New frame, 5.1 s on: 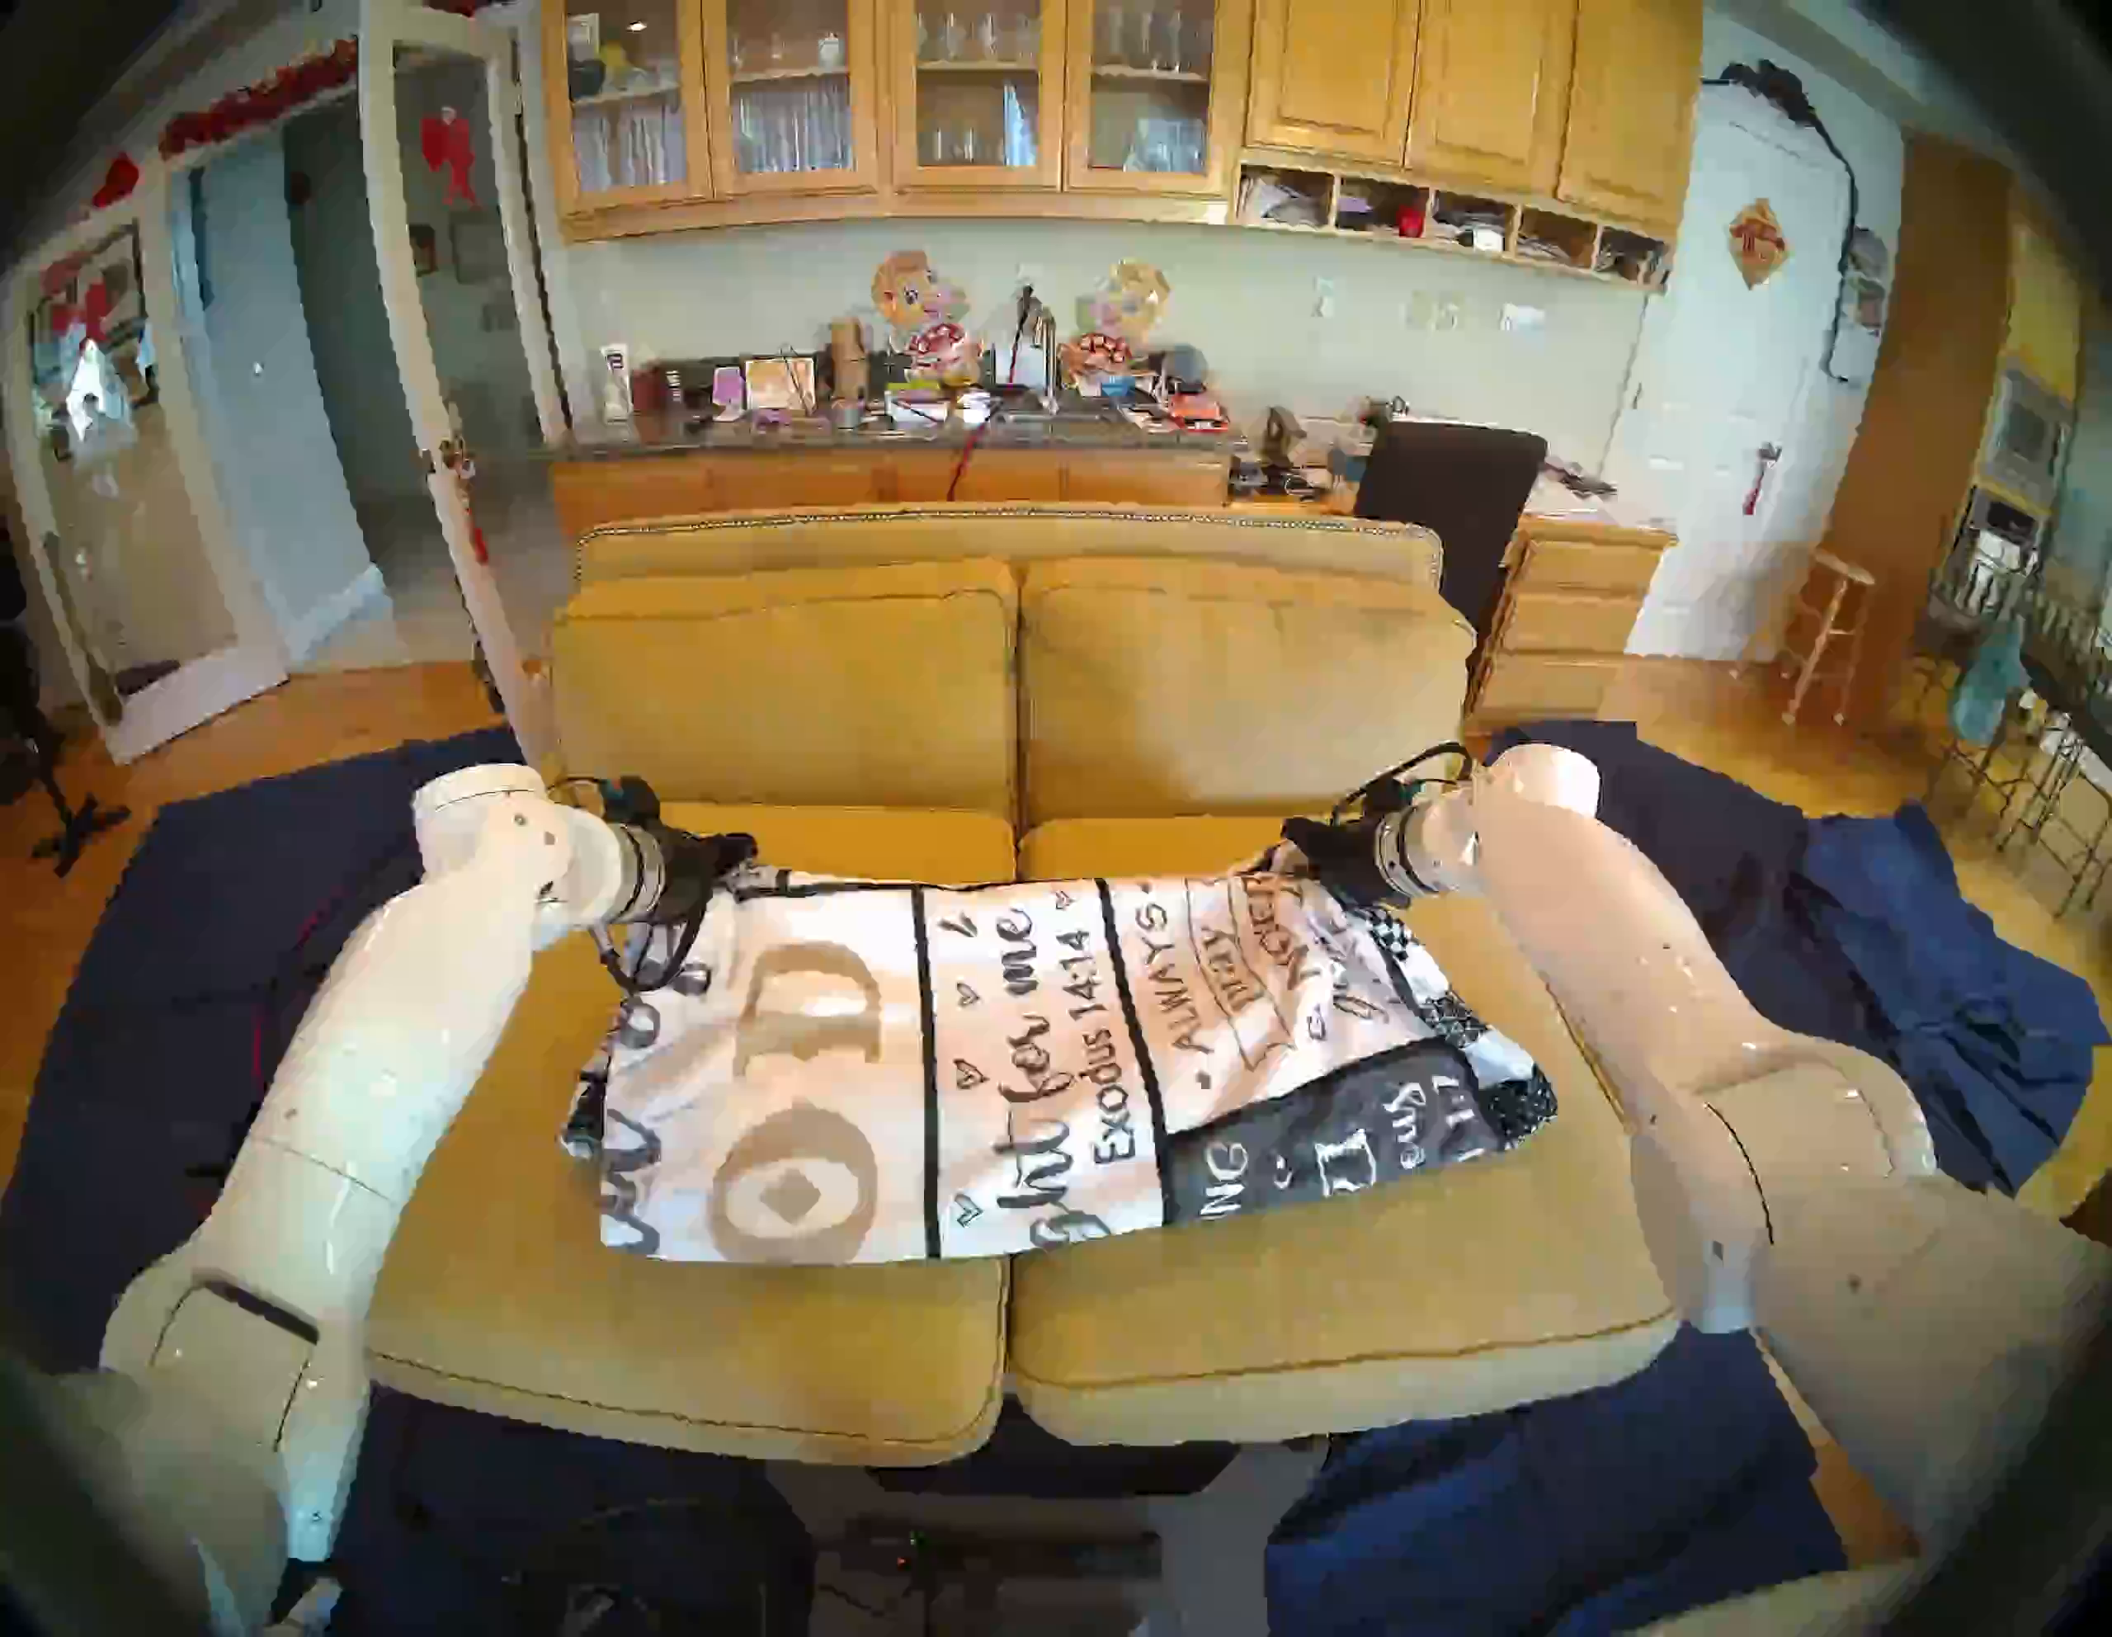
robot's left gripper: (704, 877)/(711, 874) (716, 874)/(723, 871) (724, 862)/(731, 859) (723, 869)/(731, 866) (722, 894)/(731, 891) (659, 873)/(736, 847) (631, 745)/(712, 724) (608, 698)/(691, 675) (613, 748)/(697, 727) (624, 792)/(707, 776) (622, 807)/(703, 792)

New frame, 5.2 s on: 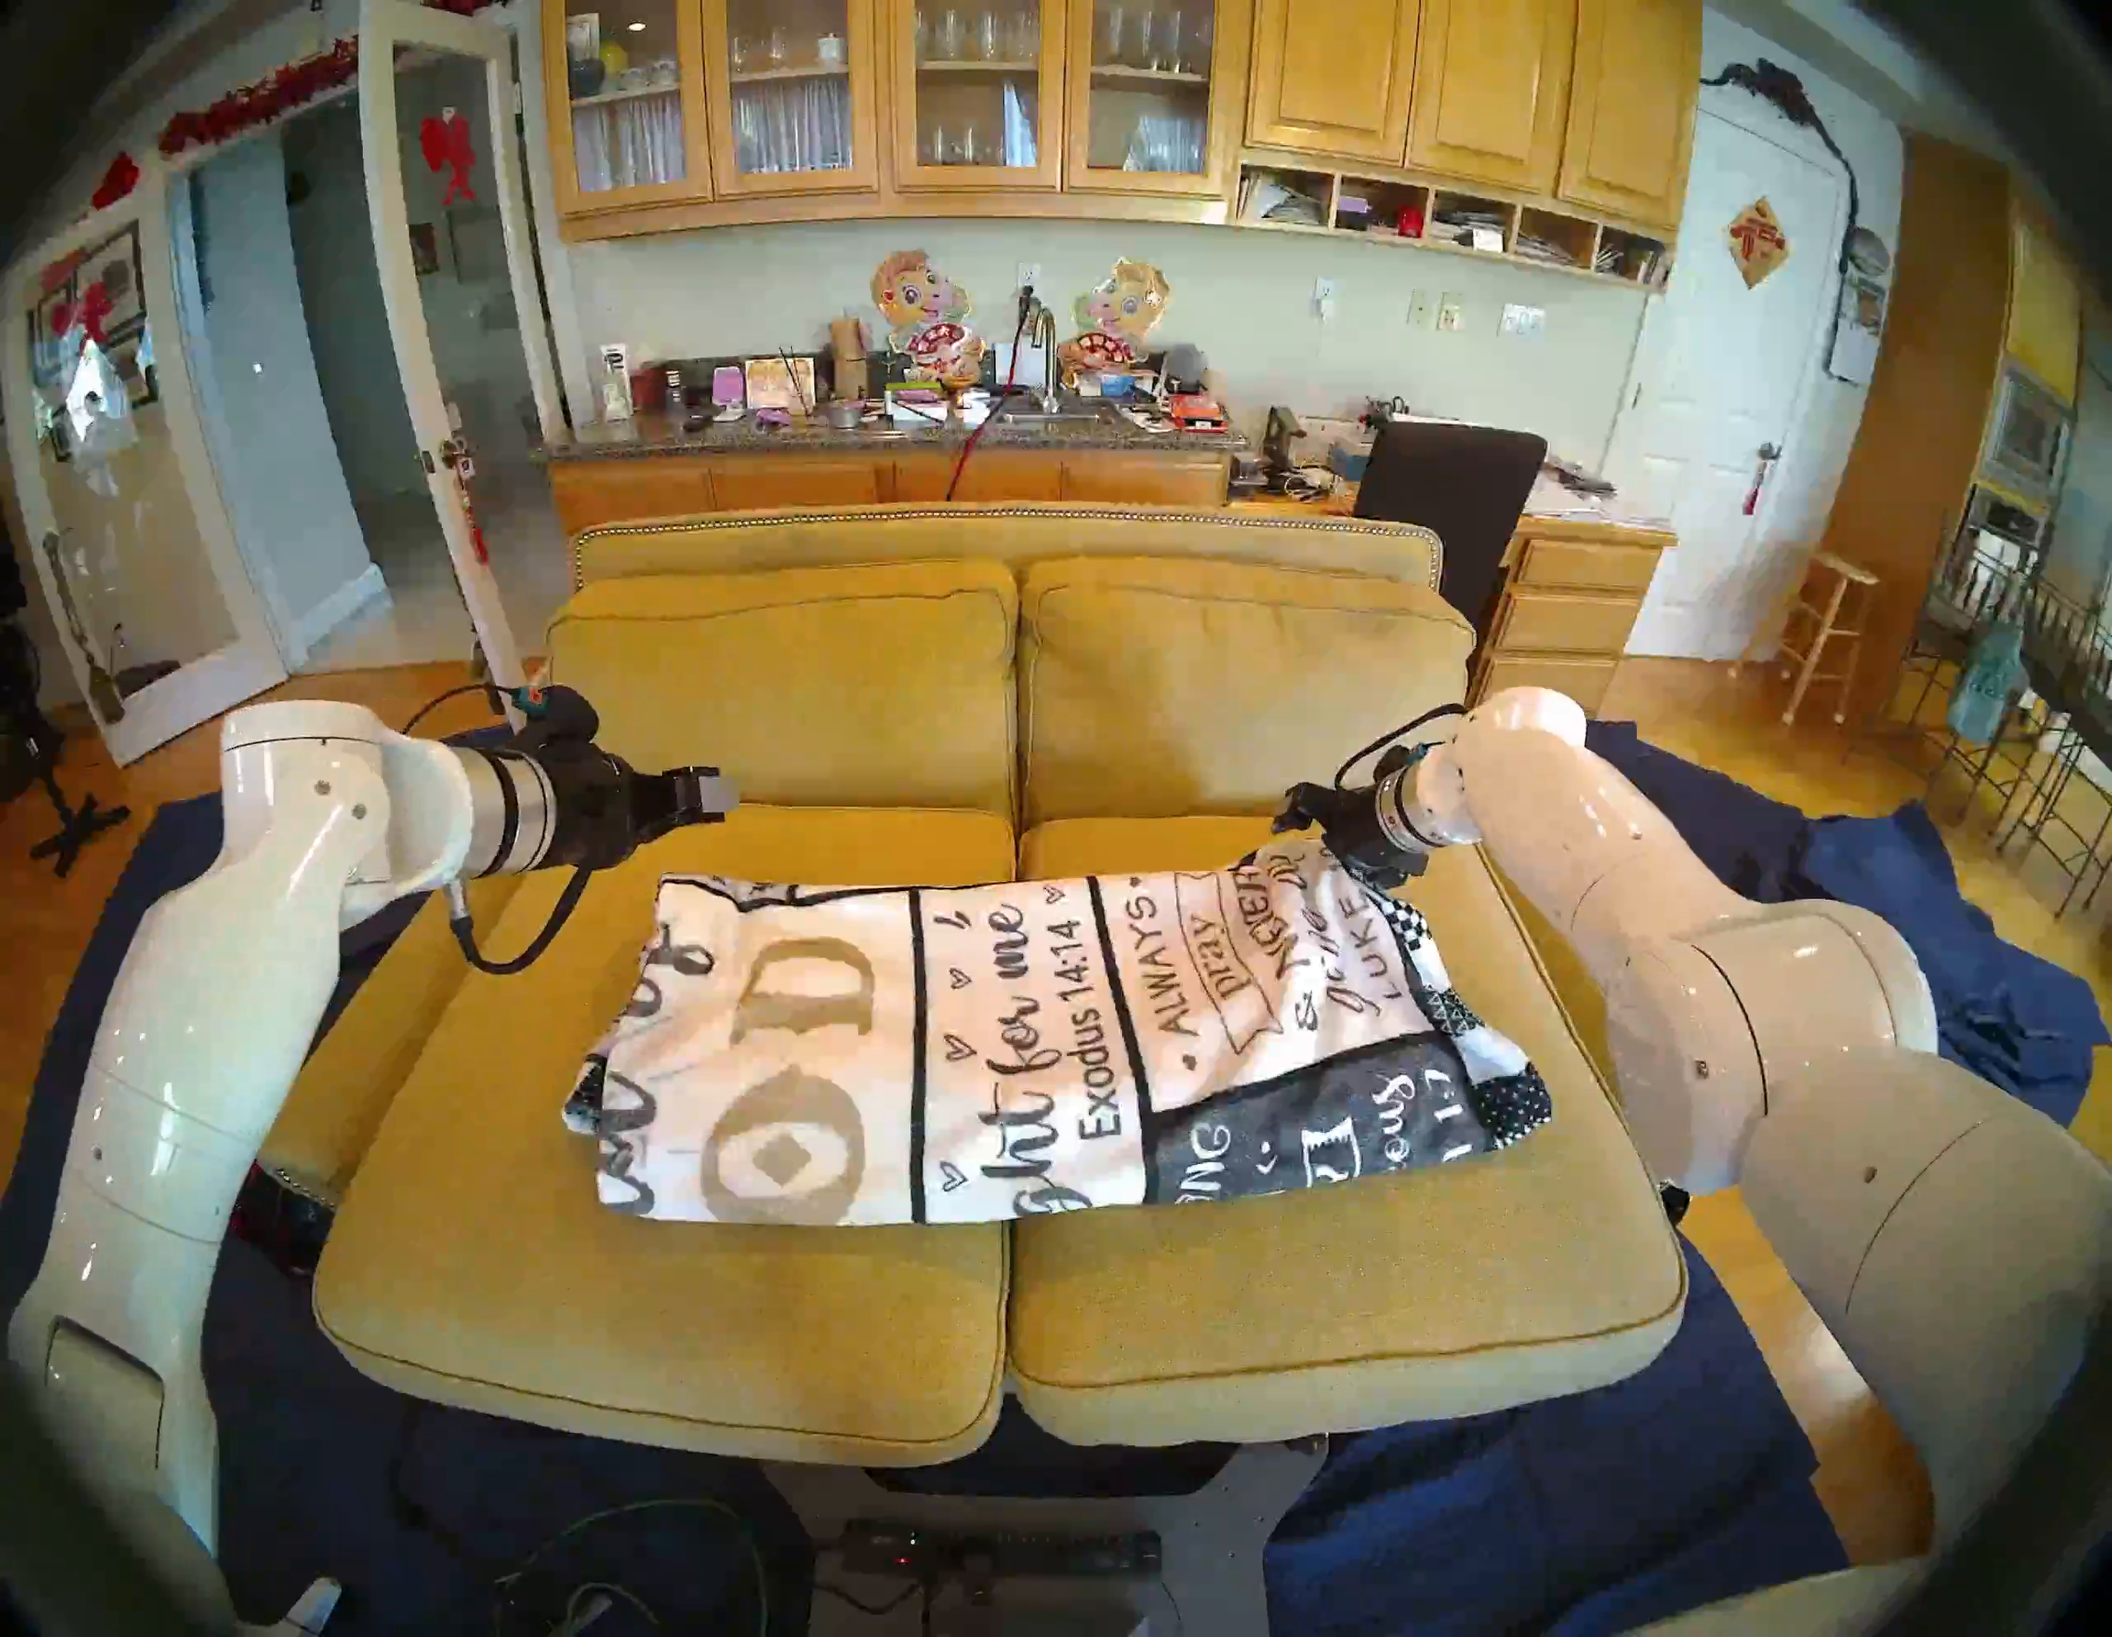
robot's left gripper: (623, 811)/(704, 797) (625, 868)/(702, 854) (625, 903)/(700, 890) (626, 916)/(701, 903) (629, 929)/(704, 916) (632, 941)/(707, 927) (635, 942)/(710, 929) (639, 940)/(714, 928) (647, 937)/(722, 927) stops
robot's right gripper: (1360, 860)/(1298, 822) (1394, 817)/(1324, 790) (1407, 768)/(1334, 748) (1442, 765)/(1368, 752) (1462, 774)/(1387, 765) (1448, 716)/(1372, 713) (1440, 677)/(1364, 680) (1436, 690)/(1362, 701) (1421, 758)/(1351, 783) (1486, 780)/(1416, 813) (1495, 856)/(1432, 900)

